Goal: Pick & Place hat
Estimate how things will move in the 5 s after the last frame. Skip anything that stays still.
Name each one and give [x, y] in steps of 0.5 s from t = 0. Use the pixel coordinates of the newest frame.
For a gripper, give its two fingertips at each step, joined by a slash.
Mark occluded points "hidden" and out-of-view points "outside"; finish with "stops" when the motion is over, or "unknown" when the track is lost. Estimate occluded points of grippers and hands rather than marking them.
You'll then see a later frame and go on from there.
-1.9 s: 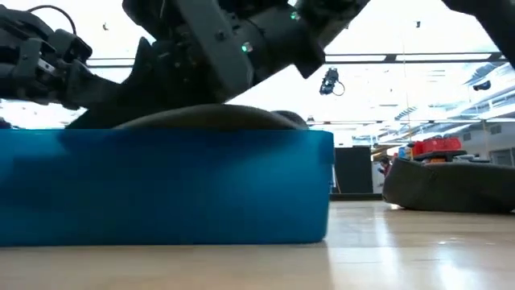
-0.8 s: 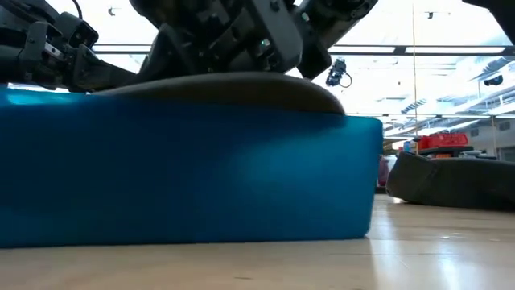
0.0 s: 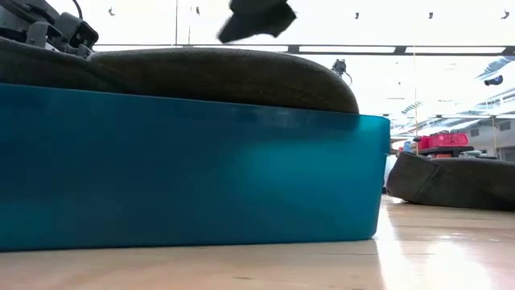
dark olive cap: [460, 182] [460, 182] [460, 182] [460, 182] [460, 182] [458, 181] [428, 149] [381, 99] [333, 49] [282, 15] [246, 12]
right gripper: [219, 40]/[233, 8] [335, 49]/[354, 0] [399, 61]/[429, 20] [463, 73]/[503, 40] [482, 150]/[513, 139] [500, 180]/[513, 179] outside outside outside outside outside

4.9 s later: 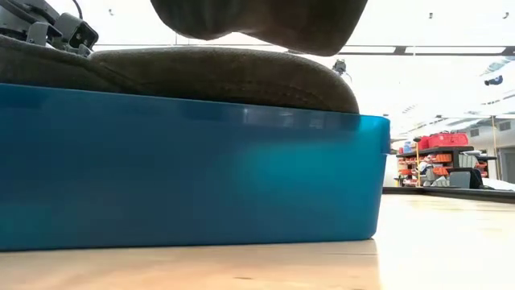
dark olive cap: [173, 95] [171, 87] [161, 71] [164, 67] [175, 60] [177, 68] [173, 80] [166, 73] stops
dark olive cap: [259, 6] [193, 34] hidden hidden hidden hidden [143, 33] [165, 46] stops
blue plastic bin: [185, 169] [185, 169] [185, 169] [192, 171] [200, 170] [201, 172] [197, 173] stops
right gripper: outside [197, 44]/[205, 48] [217, 109]/[225, 113] [231, 99]/[242, 103] outside outside [167, 63]/[188, 67] [177, 35]/[203, 37] [197, 0]/[217, 0] [207, 3]/[221, 0] outside

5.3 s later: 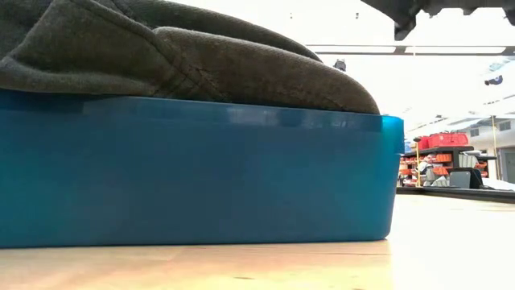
right gripper: [354, 0]/[374, 0] [388, 10]/[400, 0] [405, 24]/[413, 13] [410, 40]/[416, 35] [413, 69]/[417, 67] [412, 97]/[414, 95] [410, 106]/[413, 103] stops

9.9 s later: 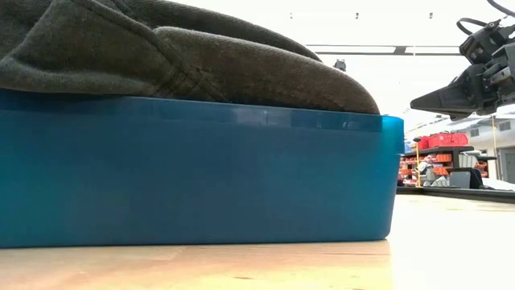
left gripper: outside outside [185, 56]/[225, 56] [169, 77]/[209, 77] [167, 93]/[208, 93] [159, 96]/[198, 97] [148, 93]/[183, 97] [145, 93]/[176, 97] [148, 93]/[172, 97] [141, 90]/[160, 95] [121, 85]/[137, 89]

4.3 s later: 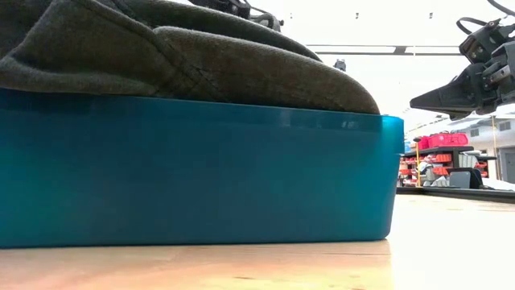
left gripper: [149, 93]/[169, 97] [129, 87]/[146, 91] [109, 82]/[123, 86] [89, 77]/[101, 81] [85, 68]/[101, 72] [101, 64]/[129, 68] [153, 68]/[185, 72] [167, 59]/[199, 63] [176, 54]/[207, 58] [190, 63]/[214, 67] [197, 77]/[216, 79]

